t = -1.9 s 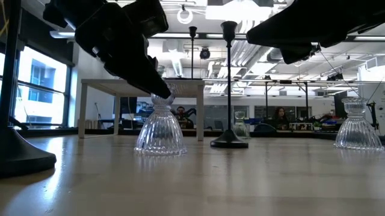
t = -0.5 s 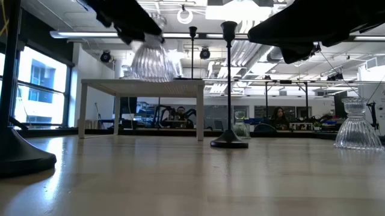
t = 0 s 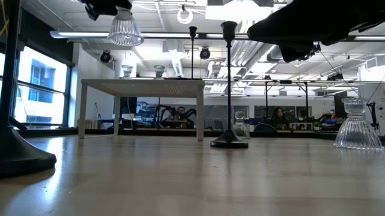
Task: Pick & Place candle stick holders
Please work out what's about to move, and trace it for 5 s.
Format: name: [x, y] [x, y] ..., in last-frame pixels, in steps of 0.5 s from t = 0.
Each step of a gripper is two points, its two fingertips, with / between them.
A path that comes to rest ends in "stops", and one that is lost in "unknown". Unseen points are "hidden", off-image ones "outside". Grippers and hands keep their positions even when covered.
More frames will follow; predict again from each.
clear ribbed glass candle holder: [125, 23] [121, 48] [116, 63] [115, 69] [119, 71] stops
robot's left gripper: [133, 16]/[133, 9] [127, 40]/[130, 37] [117, 57]/[122, 56] [116, 62]/[121, 61] [120, 67]/[125, 66] [120, 68]/[125, 67] [117, 67]/[124, 67] [115, 61]/[122, 61] [114, 58]/[121, 58] [120, 32]/[121, 30] [127, 21]/[127, 20]
robot's right gripper: [248, 35]/[248, 35] [248, 35]/[248, 35] [249, 35]/[248, 35] [249, 35]/[248, 35] [249, 35]/[249, 35] [250, 34]/[250, 34] [250, 34]/[250, 34] [250, 34]/[250, 34] [251, 34]/[251, 34] [264, 28]/[264, 28] [345, 12]/[345, 12]

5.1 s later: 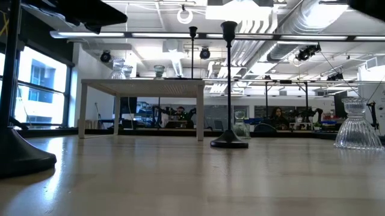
green ribbed glass candle holder: hidden hidden hidden hidden hidden [376, 82] [244, 103] [186, 115] [182, 118] stops
robot's left gripper: [128, 19]/[128, 19] [133, 31]/[133, 31] [133, 31]/[133, 31] [133, 32]/[133, 31] [133, 34]/[132, 34] [131, 38]/[131, 38] [131, 40]/[131, 40] [131, 41]/[130, 40] [130, 41]/[130, 40] [130, 42]/[130, 41] [127, 50]/[126, 50]
robot's right gripper: [382, 7]/[382, 8] outside outside outside outside [381, 48]/[366, 65] [211, 80]/[211, 86] [181, 88]/[184, 91] [177, 92]/[181, 95] [167, 50]/[172, 60] [220, 7]/[220, 8]

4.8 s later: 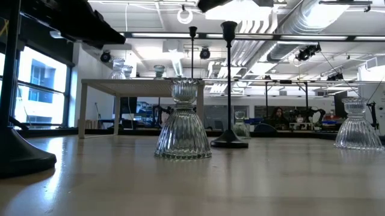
green ribbed glass candle holder: [183, 119] [183, 119] [183, 119] [183, 119] [183, 119] [183, 119] [183, 111] [177, 84] [168, 46] [162, 41] [157, 58]
robot's left gripper: [126, 41]/[125, 40] [136, 68]/[135, 68] [160, 94]/[154, 87] [182, 103]/[175, 91] [192, 94]/[189, 81] [195, 96]/[192, 87] [195, 93]/[193, 87] [187, 49]/[184, 39] [169, 18]/[168, 8] [167, 22]/[171, 16] [158, 48]/[164, 45]
robot's right gripper: [204, 6]/[201, 13] outside/[237, 1] outside outside outside outside outside outside outside stops

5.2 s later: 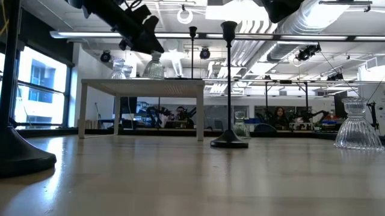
black metal candlestick: [229, 85] [229, 85] [229, 85] [229, 85] [229, 85] [229, 85] [229, 85] [227, 79] [217, 47] [200, 14] [196, 41]
robot's left gripper: [157, 54]/[162, 52] [153, 62]/[159, 61] [156, 64]/[162, 62] [154, 63]/[161, 62] [157, 40]/[161, 38] [150, 40]/[150, 39] [142, 47]/[142, 47] stops
robot's right gripper: outside outside outside outside [260, 34]/[260, 34] [260, 77]/[260, 77] [232, 73]/[240, 81] [219, 66]/[222, 71] [205, 16]/[206, 17] outside [191, 26]/[192, 26]

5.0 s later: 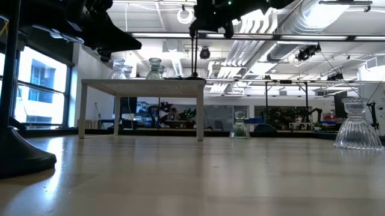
black metal candlestick: [196, 41] [196, 44] [195, 47] [195, 50] stops
black metal candlestick: [9, 75] [9, 75] [9, 75] [9, 75] [9, 75] [9, 75] [9, 75] [8, 75] [7, 75] [5, 75] [0, 87]
robot's left gripper: [141, 46]/[141, 46] [141, 46]/[141, 46] [141, 46]/[141, 46] [141, 46]/[141, 46] [141, 47]/[141, 47] [141, 47]/[141, 47] [138, 45]/[138, 45] [114, 44]/[114, 44] [47, 60]/[22, 48] [70, 78]/[24, 53] [60, 87]/outside
robot's right gripper: [191, 26]/[192, 26] [192, 32]/[193, 32] [192, 35]/[193, 36] [193, 37]/[195, 38] [190, 34]/[197, 39] [193, 26]/[201, 32] [213, 30]/[214, 31] [203, 21]/[204, 21] [204, 17]/[204, 17] stops

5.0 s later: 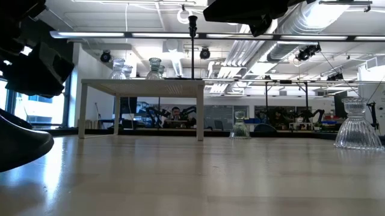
black metal candlestick: [0, 87] [16, 73] [55, 70] [94, 66] [134, 62] [166, 71] [183, 85] [183, 91] stops
robot's left gripper: [60, 87]/outside [47, 88]/outside [44, 84]/outside [58, 76]/[22, 60] [148, 60]/[148, 59] [179, 76]/[179, 76] [194, 93]/[194, 92] [191, 93]/[192, 91] [161, 81]/[156, 77] [125, 88]/[121, 86] [124, 89]/[121, 87]
robot's right gripper: [204, 17]/[204, 17] [204, 17]/[204, 17] [204, 17]/[204, 17] [204, 17]/[204, 17] [205, 16]/[205, 16] [208, 20]/[208, 20] [209, 19]/[209, 19] [210, 20]/[210, 20] [221, 51]/[221, 51] [214, 65]/[217, 69] [174, 75]/[186, 83]

